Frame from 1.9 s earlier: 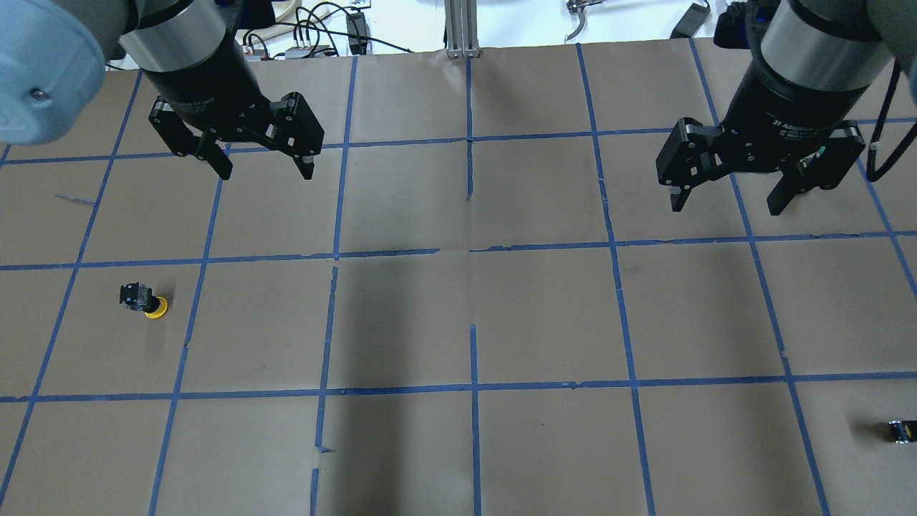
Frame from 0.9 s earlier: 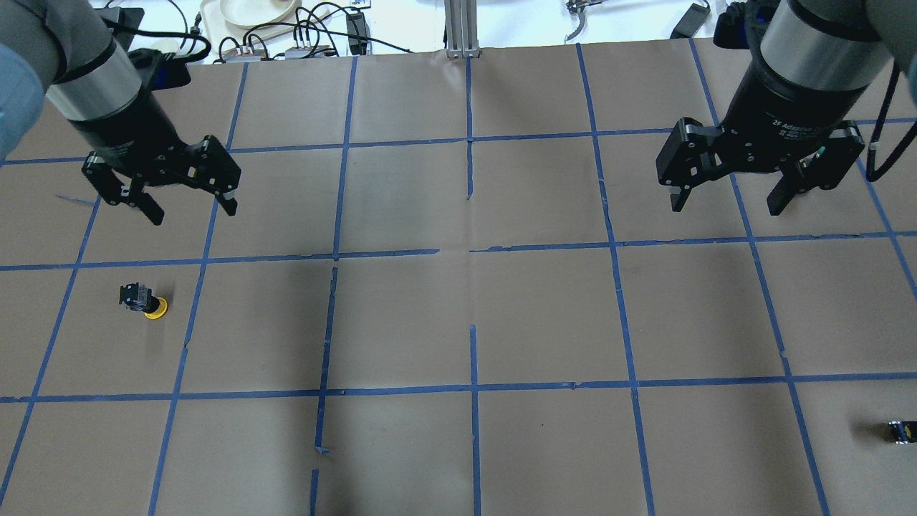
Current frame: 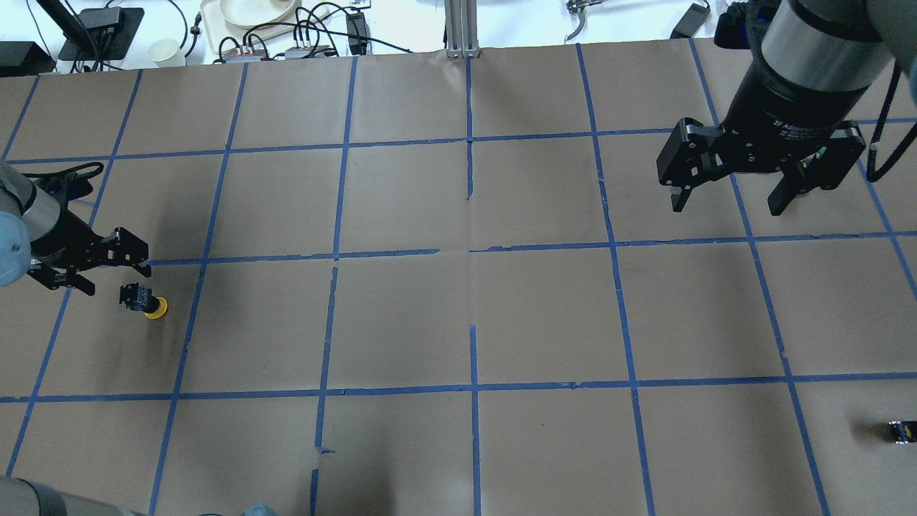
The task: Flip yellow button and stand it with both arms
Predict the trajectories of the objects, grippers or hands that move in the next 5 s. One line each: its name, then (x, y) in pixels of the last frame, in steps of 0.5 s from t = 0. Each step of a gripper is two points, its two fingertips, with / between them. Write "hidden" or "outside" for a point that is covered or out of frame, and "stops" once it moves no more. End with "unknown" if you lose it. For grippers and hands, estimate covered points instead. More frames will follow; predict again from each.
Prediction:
yellow push button: (143, 301) (143, 301) (157, 301) (229, 277) (359, 207) (474, 144) (533, 110) (557, 99) (566, 92) stops
robot's left gripper: (95, 290)/(147, 273) (116, 294)/(158, 281) (134, 301)/(152, 296) (208, 275)/(220, 266) (345, 211)/(349, 195) (470, 151)/(468, 131) (519, 120)/(514, 99) (545, 117)/(539, 95) (550, 105)/(544, 82) stops
robot's right gripper: (680, 205)/(769, 209) (681, 205)/(770, 209) (685, 205)/(774, 210) (685, 205)/(774, 209) (667, 187)/(748, 205) (626, 131)/(687, 178) (596, 76)/(640, 146) (594, 44)/(625, 126) (587, 52)/(616, 132) (583, 37)/(606, 117) (579, 47)/(599, 118)

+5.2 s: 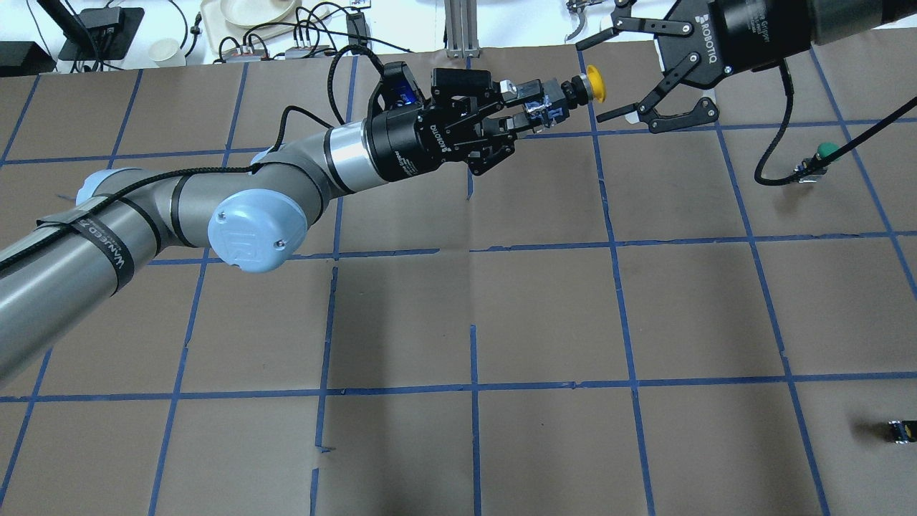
yellow push button: (565, 99) (565, 100) (565, 98) (595, 111) (689, 161) (763, 197) (810, 222) (849, 251) (859, 264) (856, 268) (854, 270)
robot's left gripper: (550, 112)/(544, 89) (550, 116)/(544, 93) (546, 127)/(535, 83) (511, 158)/(506, 90) (413, 199)/(448, 147) (282, 205)/(344, 180) (212, 219)/(285, 208) (209, 227)/(283, 219) (206, 229)/(281, 220) (204, 233)/(279, 225) (199, 237)/(276, 229)
robot's right gripper: (579, 51)/(598, 117) (577, 71)/(588, 108) (579, 69)/(589, 106) (603, 77)/(617, 111) (687, 133)/(711, 154) (762, 181)/(790, 183) (805, 214)/(829, 207) (853, 256)/(872, 244) (860, 268)/(876, 256) (857, 273)/(873, 261) (856, 274)/(872, 263)

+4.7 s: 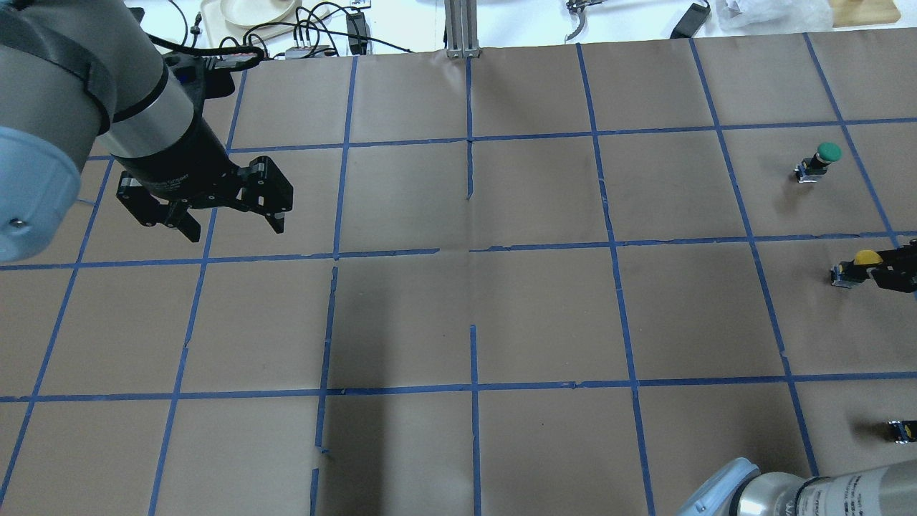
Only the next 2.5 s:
robot's right gripper: (857, 274)/(872, 262) (856, 276)/(875, 262) (875, 275)/(914, 255) (878, 231)/outside (800, 192)/(880, 200) (695, 227)/(782, 236)

